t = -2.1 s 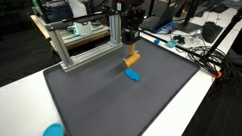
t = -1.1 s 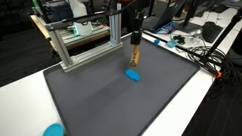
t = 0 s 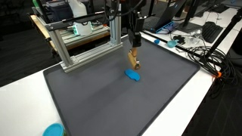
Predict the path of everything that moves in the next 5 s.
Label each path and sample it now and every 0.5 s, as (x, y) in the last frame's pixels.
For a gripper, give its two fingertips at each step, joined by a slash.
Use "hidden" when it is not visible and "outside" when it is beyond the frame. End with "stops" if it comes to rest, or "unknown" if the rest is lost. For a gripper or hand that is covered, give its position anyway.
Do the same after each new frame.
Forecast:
wooden roller: (134, 59) (129, 64) (128, 65) (128, 65) (131, 67) (133, 68) (131, 71) stops
gripper: (135, 39)/(133, 35) (133, 47)/(129, 43) (133, 49)/(128, 45) (135, 51)/(129, 46) (138, 52)/(132, 48) (139, 54)/(133, 50) (137, 57)/(132, 53) (136, 58)/(131, 53) (134, 57)/(129, 53) stops

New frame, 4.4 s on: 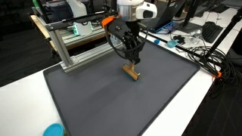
wooden roller: (131, 71) (132, 71) (132, 70) (133, 70) (136, 68) (140, 66) (137, 60) (131, 51) (124, 42) (123, 34) (121, 26)
gripper: (134, 57)/(129, 53) (134, 57)/(128, 53) (134, 58)/(128, 54) (134, 57)/(128, 54) (135, 57)/(129, 53) (137, 56)/(132, 52) (151, 44)/(145, 41) (150, 8)/(144, 8) (122, 15)/(120, 13) (124, 15)/(122, 13) outside

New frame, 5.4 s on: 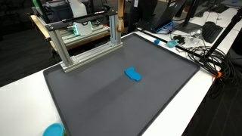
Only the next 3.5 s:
wooden roller: (120, 20) (119, 21) (115, 21) (114, 22) (111, 28) (109, 27) (107, 26) (105, 26)
gripper: outside outside outside outside (106, 5)/(113, 4) (99, 3)/(107, 2) (101, 5)/(108, 3) (99, 7)/(106, 6)

